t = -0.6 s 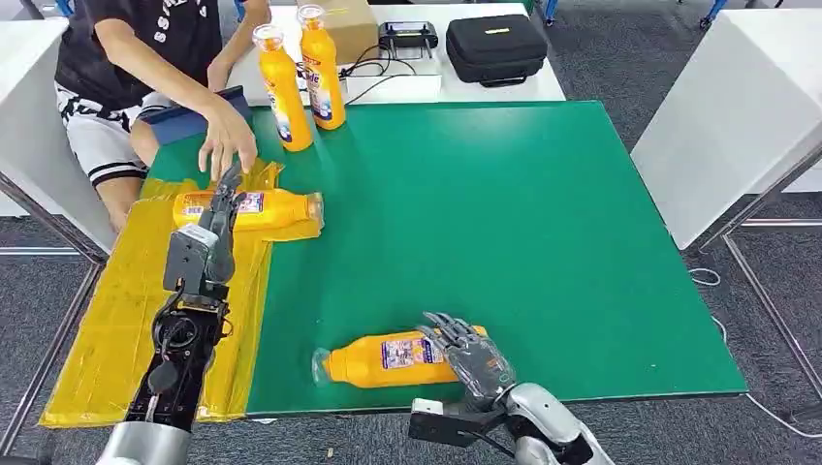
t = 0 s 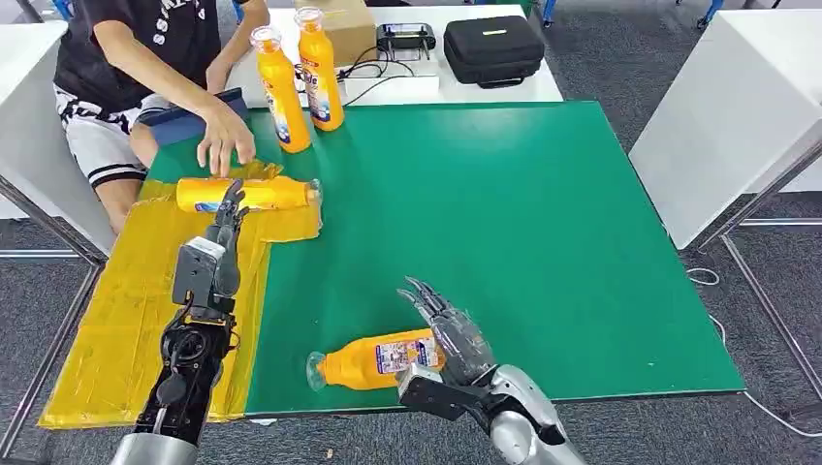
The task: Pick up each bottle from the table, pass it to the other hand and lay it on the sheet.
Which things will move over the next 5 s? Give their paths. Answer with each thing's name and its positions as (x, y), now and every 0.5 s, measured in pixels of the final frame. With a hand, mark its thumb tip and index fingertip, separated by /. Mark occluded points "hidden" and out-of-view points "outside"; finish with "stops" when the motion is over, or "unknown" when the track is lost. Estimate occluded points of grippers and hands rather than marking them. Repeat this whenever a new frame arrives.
orange juice bottle: (393, 358) (394, 353) (396, 347) (397, 342) (412, 302) (474, 244) (486, 209) (406, 212) (355, 220) (318, 227) (295, 237)
orange juice bottle: (247, 195) (253, 171) (259, 146) (266, 122) (277, 117) stops
left robot hand: (247, 209)/(240, 180) (249, 209)/(243, 180) (252, 209)/(246, 180) (254, 209)/(249, 180) (252, 215)/(247, 185) (303, 216)/(304, 187) (353, 263)/(363, 183) (373, 263)/(348, 183) (358, 256)/(322, 179) (334, 250)/(301, 173) (312, 240)/(296, 173)
right robot hand: (417, 339)/(399, 290) (418, 346)/(402, 294) (418, 353)/(404, 297) (419, 360)/(406, 301) (434, 336)/(435, 281) (477, 294)/(503, 248) (479, 263)/(517, 219) (410, 264)/(440, 210) (371, 270)/(390, 211) (345, 277)/(353, 216) (328, 290)/(334, 226)
human hand on the left: (252, 146)/(243, 163) (256, 143)/(254, 163) (261, 139)/(266, 162) (266, 135)/(277, 162) (266, 125)/(285, 157) (266, 140)/(277, 169) stops

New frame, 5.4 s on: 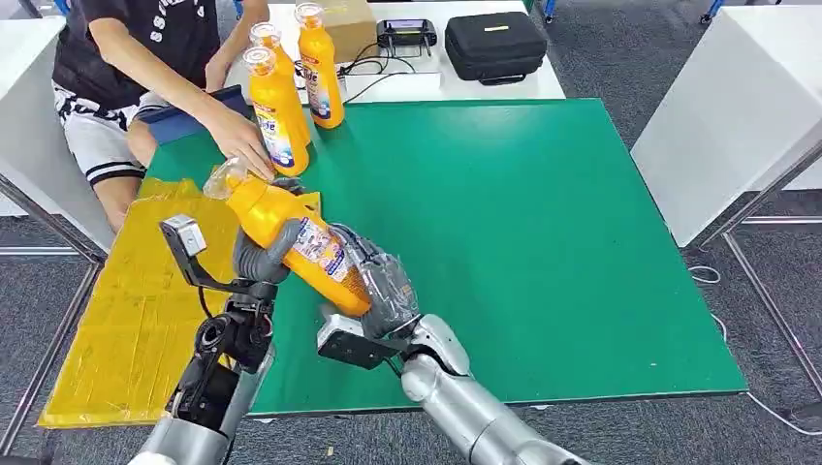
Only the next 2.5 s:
orange juice bottle: (295, 240) (263, 219) (250, 208) (254, 231) (241, 260) (222, 267)
left robot hand: (297, 224)/(285, 180) (284, 206)/(246, 170) (293, 217)/(266, 162) (301, 242)/(295, 191) (282, 269)/(288, 226) (259, 275)/(262, 226)
right robot hand: (325, 308)/(333, 226) (339, 303)/(369, 211) (423, 273)/(493, 188) (464, 261)/(553, 182) (464, 266)/(546, 187) (455, 271)/(527, 189)

